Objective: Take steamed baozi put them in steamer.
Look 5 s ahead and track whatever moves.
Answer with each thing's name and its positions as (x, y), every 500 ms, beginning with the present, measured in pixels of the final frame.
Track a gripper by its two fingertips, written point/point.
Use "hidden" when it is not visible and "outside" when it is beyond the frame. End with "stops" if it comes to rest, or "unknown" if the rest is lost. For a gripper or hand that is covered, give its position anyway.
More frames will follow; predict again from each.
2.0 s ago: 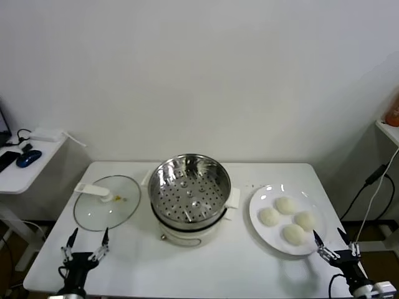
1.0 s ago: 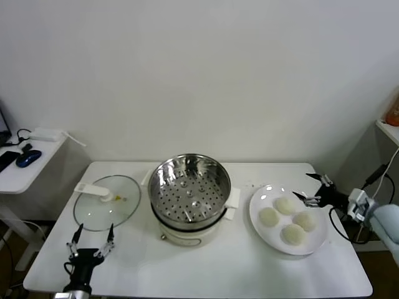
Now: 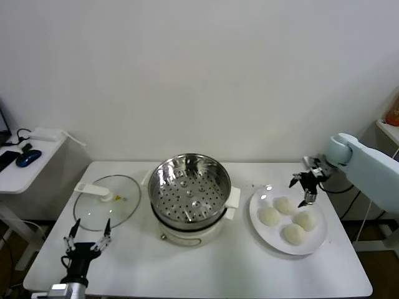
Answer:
white steamed baozi: (285, 206) (285, 206) (285, 206) (285, 206) (284, 204) (279, 184) (256, 154) (217, 152) (195, 162) (190, 172) (188, 176)
robot's left gripper: (79, 217)/(108, 217) (77, 217)/(106, 217) (74, 218)/(104, 217) (74, 219)/(103, 218) (74, 219)/(103, 218) (73, 219)/(103, 218) (74, 218)/(103, 216) (72, 217)/(102, 216) (70, 219)/(101, 217) (69, 220)/(99, 218) (69, 222)/(99, 220)
robot's right gripper: (290, 187)/(298, 207) (286, 191)/(294, 210) (283, 195)/(290, 213) (282, 196)/(288, 213) (281, 194)/(287, 211) (273, 172)/(282, 188) (241, 145)/(257, 159) (200, 147)/(220, 156) (183, 161)/(203, 165) (181, 172)/(200, 174) (178, 175)/(200, 177)

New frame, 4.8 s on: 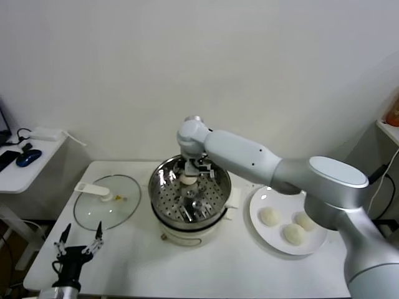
white steamed baozi: (269, 217) (269, 217) (269, 217) (269, 217) (269, 217) (269, 217) (269, 217) (269, 216) (269, 207) (256, 185) (229, 162)
robot's left gripper: (69, 222)/(99, 220) (69, 223)/(100, 221) (70, 224)/(100, 221) (68, 218)/(98, 215) (69, 218)/(100, 216) (68, 219)/(99, 217) (69, 219)/(99, 216) (70, 219)/(100, 217) (69, 218)/(100, 216) (71, 216)/(101, 214) (76, 214)/(106, 212)
robot's right gripper: (180, 175)/(199, 177) (179, 173)/(201, 175) (198, 158)/(221, 165) (247, 160)/(259, 180) (275, 186)/(281, 207) (271, 202)/(276, 222) (268, 205)/(273, 225) (269, 208)/(273, 224) (269, 202)/(273, 217) (259, 173)/(262, 189) (227, 152)/(230, 169)

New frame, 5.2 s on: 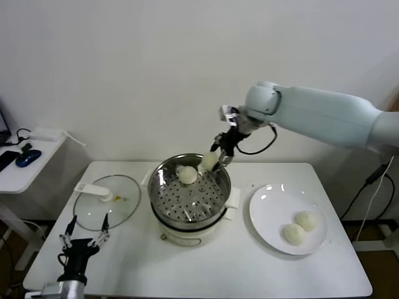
white steamed baozi: (211, 161) (184, 179) (170, 190) (169, 193) stops
robot's right gripper: (209, 154)/(211, 171) (178, 171)/(180, 188) (169, 184)/(171, 201) (169, 184)/(171, 201) (169, 182)/(172, 203) (188, 171)/(193, 192) (251, 170)/(261, 192) (285, 201)/(296, 224) (292, 216)/(304, 238) (290, 221)/(302, 243) (291, 224)/(301, 244)

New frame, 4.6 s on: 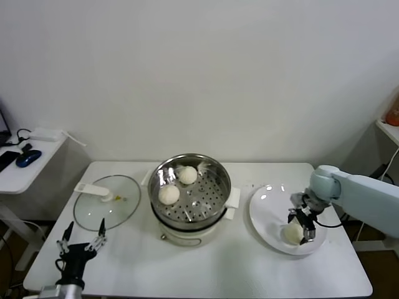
white steamed baozi: (294, 234) (293, 229) (291, 223) (275, 199) (244, 168) (209, 181) (196, 202) (193, 209) stops
robot's left gripper: (72, 220)/(102, 216) (72, 221)/(102, 217) (72, 221)/(102, 217) (70, 222)/(100, 218) (70, 221)/(101, 218) (68, 224)/(98, 220) (66, 227)/(97, 223) (67, 226)/(97, 223) (68, 226)/(98, 222) (69, 226)/(99, 222) (70, 223)/(100, 220)
robot's right gripper: (290, 222)/(301, 244) (291, 225)/(300, 243) (290, 221)/(299, 239) (270, 188)/(284, 204) (235, 163)/(255, 173) (199, 179)/(220, 182) (187, 202)/(209, 200) (183, 209)/(204, 206) (182, 211)/(203, 208) (180, 210)/(205, 206) (190, 190)/(216, 190)

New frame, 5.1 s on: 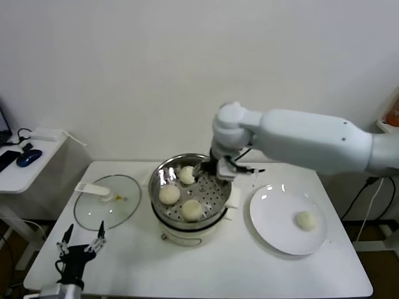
white steamed baozi: (305, 221) (305, 221) (305, 221) (305, 221) (305, 221) (305, 221) (305, 221) (306, 217) (284, 192) (256, 163) (224, 166)
robot's left gripper: (71, 223)/(101, 219) (78, 216)/(107, 213) (80, 217)/(110, 214) (78, 218)/(107, 215) (77, 219)/(107, 217) (77, 220)/(106, 218) (76, 221)/(106, 218) (76, 221)/(106, 218) (76, 219)/(106, 217) (79, 214)/(109, 212) (80, 212)/(111, 211)
robot's right gripper: (197, 183)/(223, 187) (246, 164)/(261, 186) (292, 182)/(301, 204) (308, 200)/(321, 221) (306, 206)/(318, 227) (303, 209)/(315, 230) (304, 212)/(314, 229) (305, 210)/(313, 227) (292, 187)/(298, 204) (260, 156)/(265, 172) (222, 155)/(227, 172)

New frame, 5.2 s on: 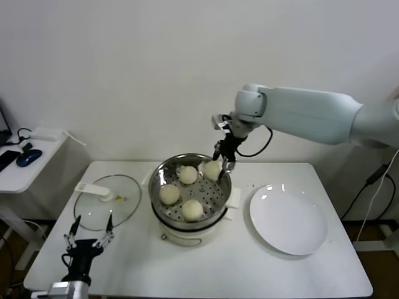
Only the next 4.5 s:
white steamed baozi: (213, 170) (212, 183) (213, 186) (214, 189) stops
robot's right gripper: (216, 160)/(221, 177) (213, 173)/(218, 188) (215, 176)/(221, 192) (213, 175)/(220, 194) (211, 168)/(218, 188) (220, 151)/(223, 172) (239, 132)/(229, 152) (269, 139)/(249, 152) (283, 183)/(260, 189) (283, 204)/(260, 209)

